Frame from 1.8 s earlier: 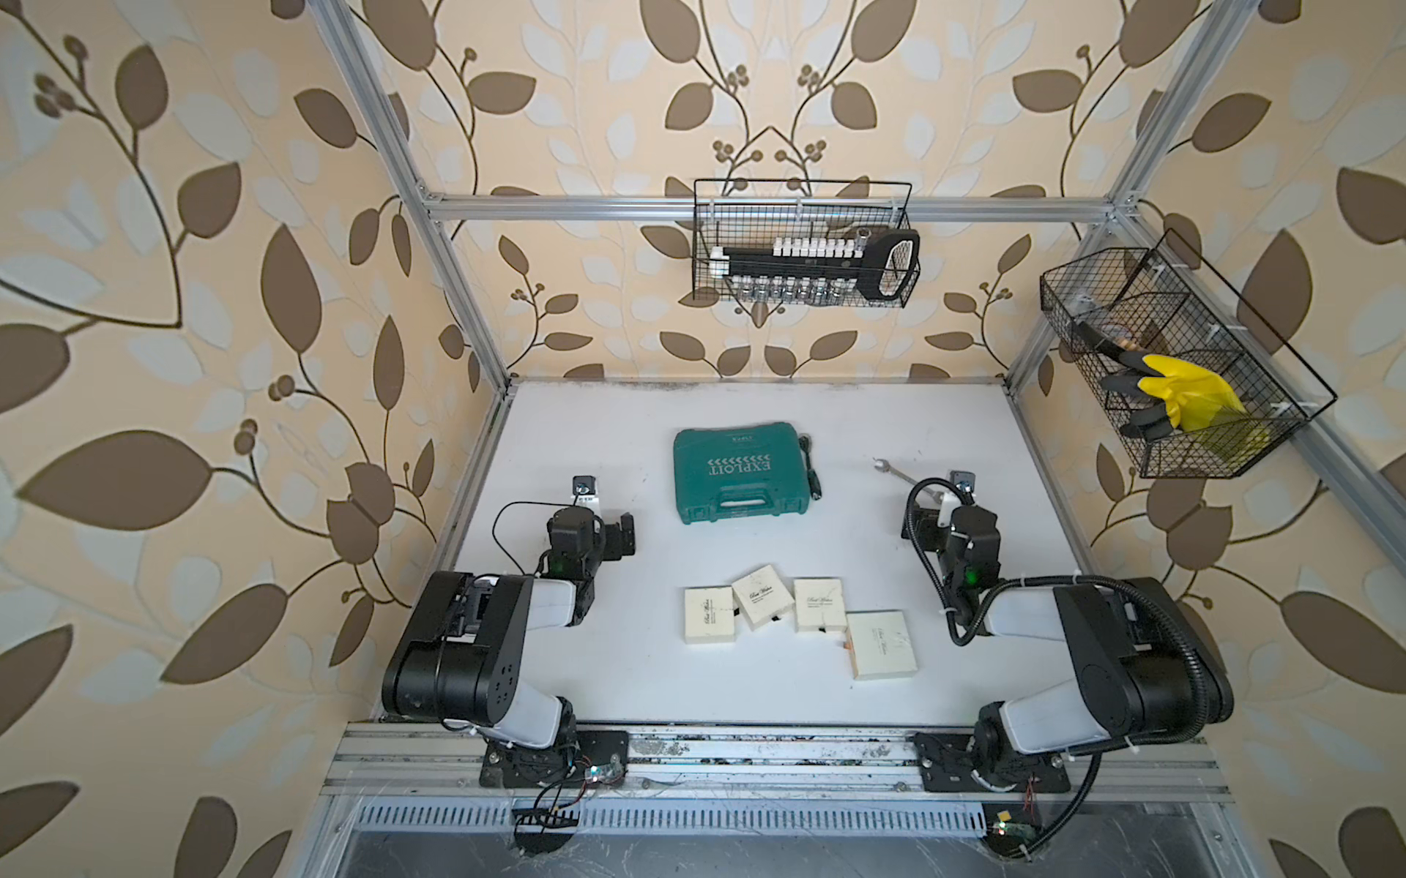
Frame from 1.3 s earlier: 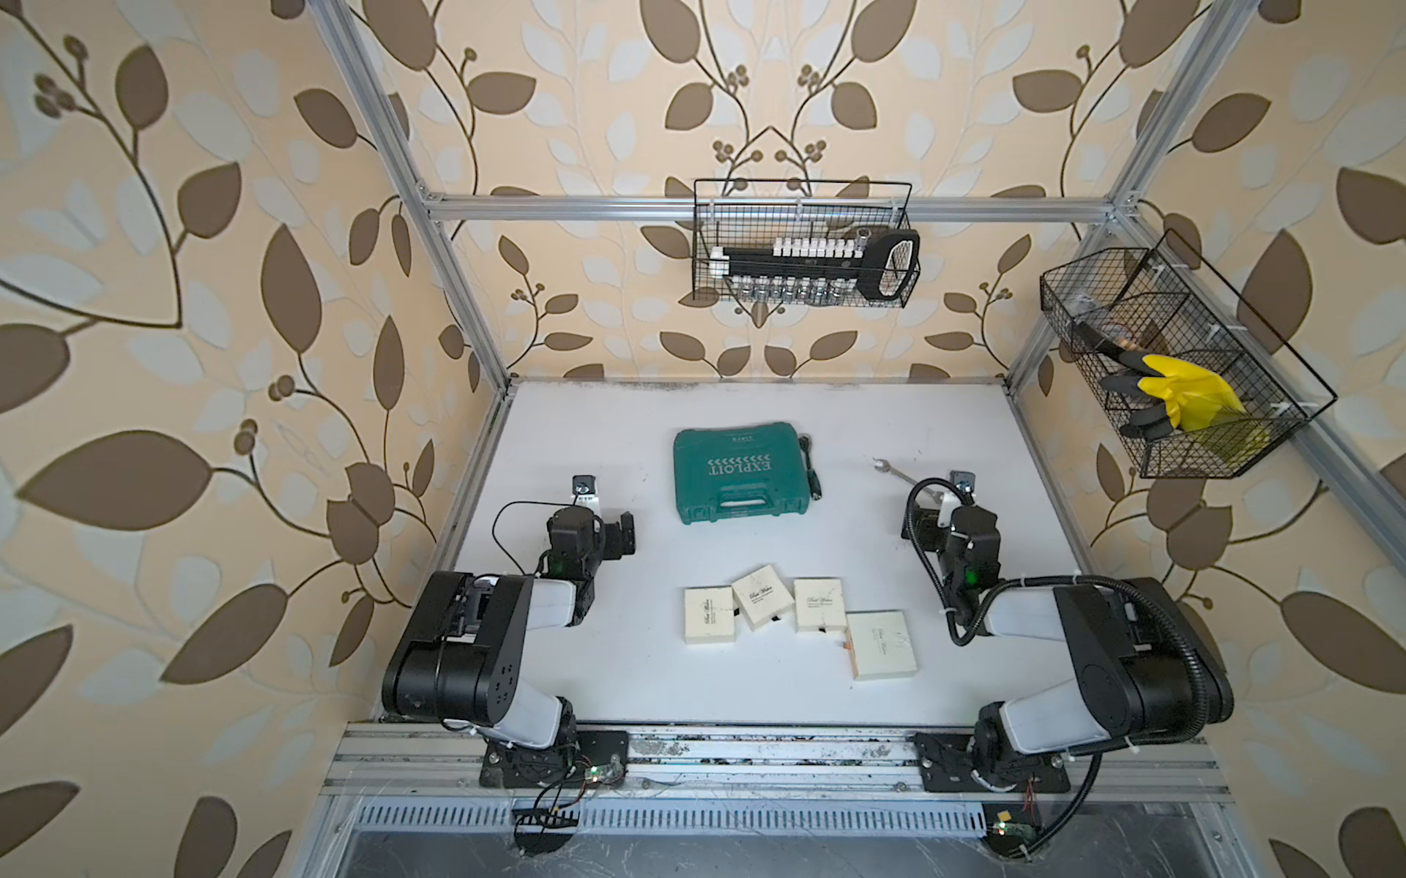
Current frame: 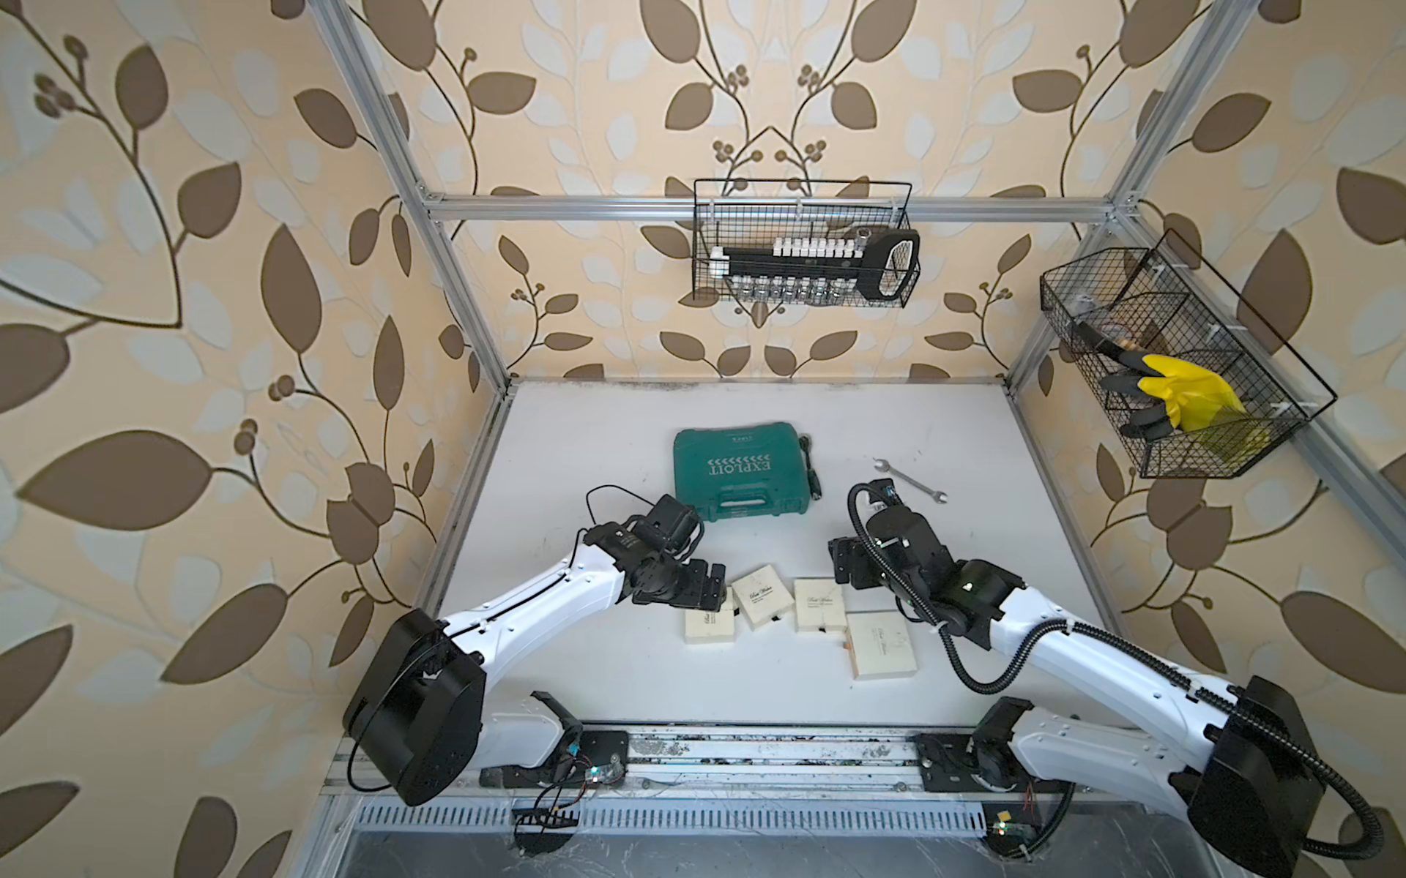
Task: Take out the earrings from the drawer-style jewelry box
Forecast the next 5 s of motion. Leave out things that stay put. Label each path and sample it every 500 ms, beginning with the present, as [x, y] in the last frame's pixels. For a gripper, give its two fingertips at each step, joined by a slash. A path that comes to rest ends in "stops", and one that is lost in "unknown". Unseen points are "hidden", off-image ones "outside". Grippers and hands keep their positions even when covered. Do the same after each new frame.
small cream drawer-style jewelry box: [762, 595] [762, 595] [762, 595] [762, 595] hidden hidden [780, 566] hidden hidden hidden hidden
robot's left gripper: [673, 590]/[724, 596] [690, 616]/[742, 630] [676, 604]/[728, 621] [652, 577]/[706, 575] [641, 589]/[693, 576] [648, 612]/[699, 598] [659, 613]/[709, 599] [670, 611]/[718, 599] [676, 612]/[719, 600] stops
robot's right gripper: [831, 546]/[880, 539] [835, 553]/[885, 546] [828, 569]/[876, 559] [762, 607]/[804, 577] [742, 613]/[784, 579] [774, 599]/[819, 571] [775, 586]/[819, 563] [738, 617]/[751, 607] [728, 590]/[738, 585] stops

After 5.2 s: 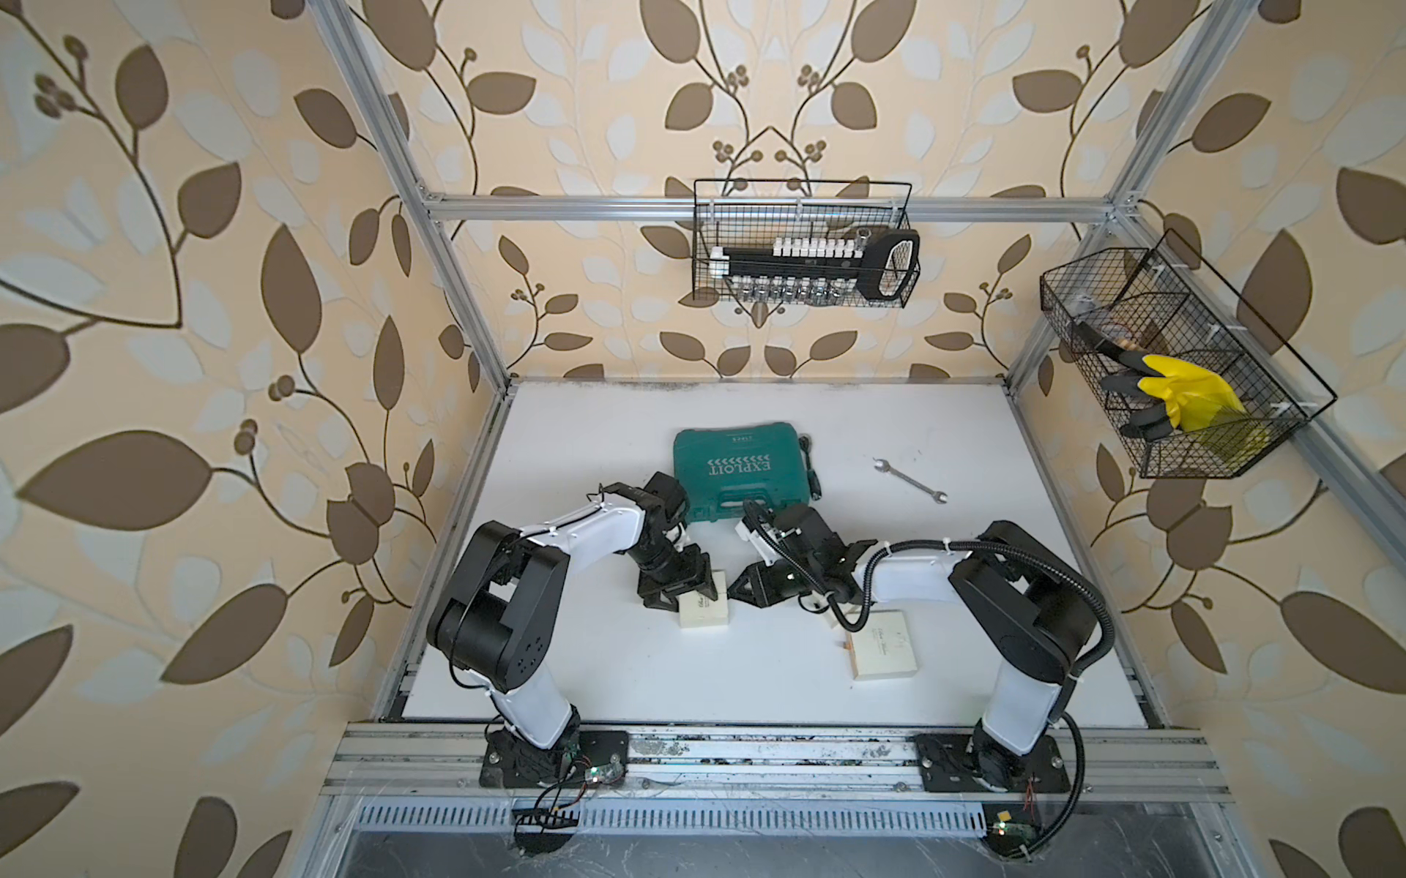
small cream drawer-style jewelry box: [703, 601] [703, 601] [703, 601] [716, 601] [725, 601] [734, 605] stops
robot's right gripper: [729, 593]/[736, 591] [728, 593]/[733, 592] [729, 594]/[729, 594] [754, 594]/[754, 594] [766, 596]/[777, 593] [744, 585]/[753, 580] [747, 589]/[756, 584] [752, 594]/[761, 589] [753, 596]/[757, 594] [769, 574]/[773, 572] [868, 530]/[871, 530]

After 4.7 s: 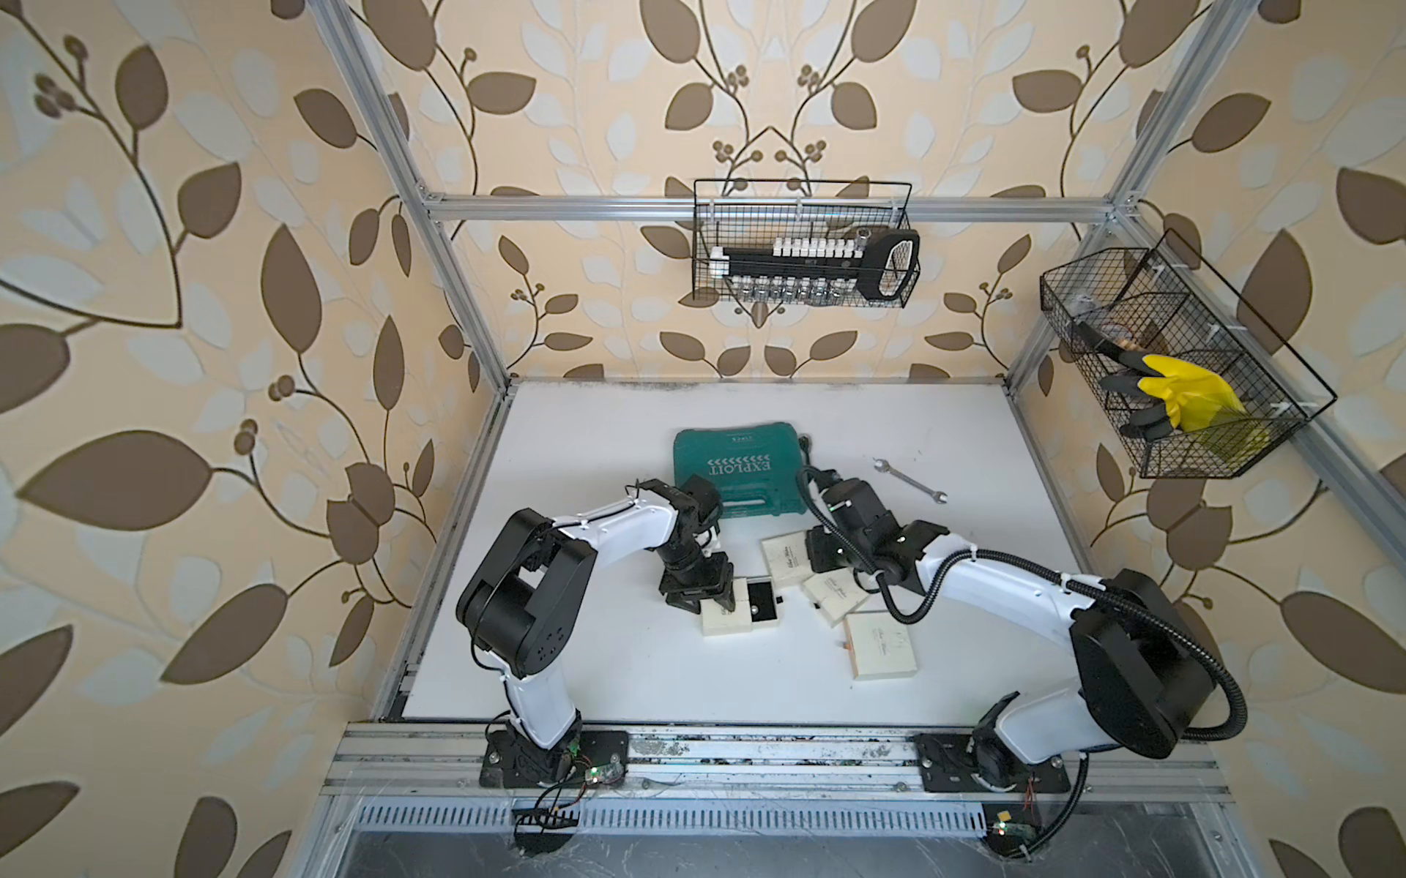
robot's right gripper: [810, 542]/[814, 541] [875, 537]/[879, 538] [876, 541]/[885, 544] [870, 539]/[886, 542] [782, 580]/[795, 575] [750, 610]/[761, 603] [750, 607]/[761, 600] [755, 604]/[766, 598] [752, 611]/[761, 605] [758, 609]/[761, 607] [813, 552]/[817, 551]

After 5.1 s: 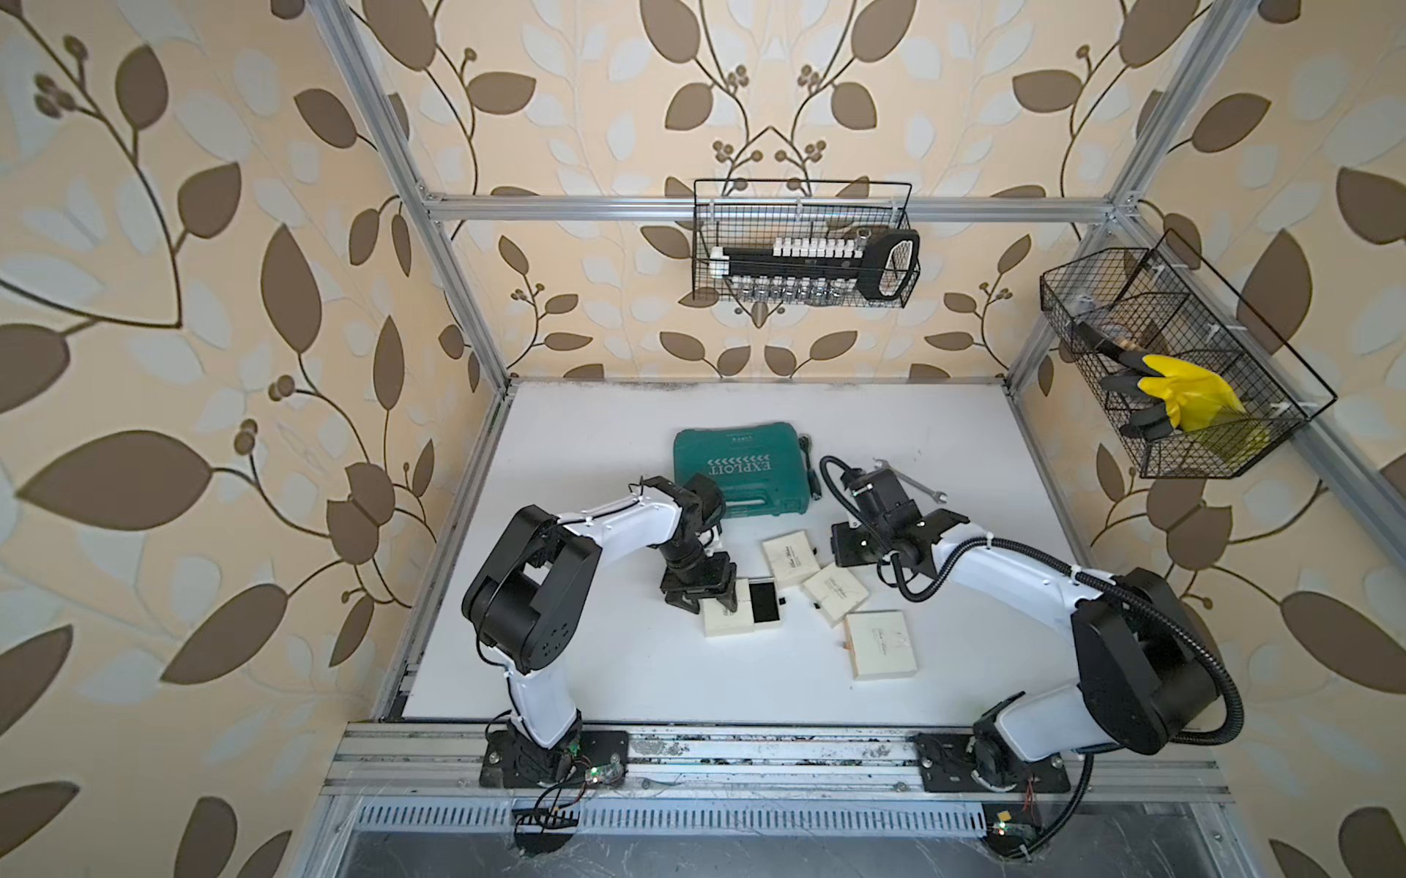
robot's right gripper: [834, 545]/[838, 544] [872, 544]/[876, 544] [870, 547]/[879, 548] [857, 540]/[871, 541] [796, 590]/[808, 586] [793, 609]/[804, 604] [792, 610]/[803, 605] [791, 606]/[802, 601] [772, 609]/[782, 603] [759, 602]/[769, 596] [786, 577]/[797, 573]

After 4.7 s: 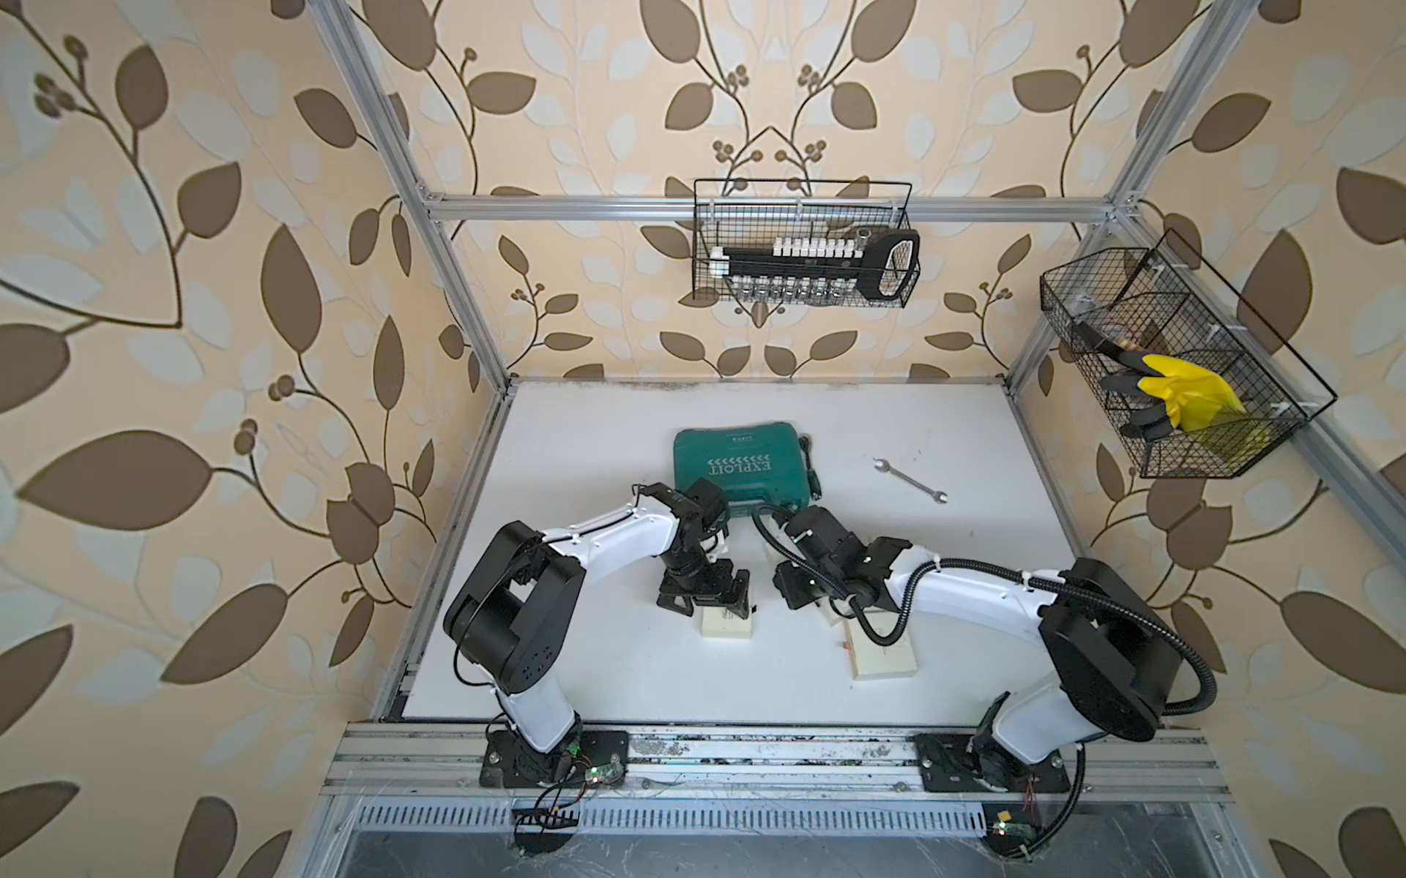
small cream drawer-style jewelry box: [725, 610] [721, 610] [710, 568] [703, 542] [703, 542] [703, 542] [703, 542] hidden hidden hidden hidden
small cream drawer-style jewelry box: [789, 558] [789, 558] [789, 558] [789, 558] [789, 558] [772, 569] [747, 586] stops
robot's left gripper: [696, 613]/[746, 617] [694, 632]/[741, 641] [676, 600]/[720, 612] [655, 569]/[702, 568] [709, 562]/[754, 556] [723, 569]/[765, 561] [718, 583]/[759, 576] [719, 595]/[760, 589] stops
robot's right gripper: [775, 582]/[786, 577] [788, 575]/[799, 571] [793, 574]/[805, 570] [818, 549]/[830, 547] [811, 543]/[824, 543] [774, 577]/[785, 575] [766, 583]/[777, 581] [783, 588]/[793, 587] [778, 581]/[788, 580] stops

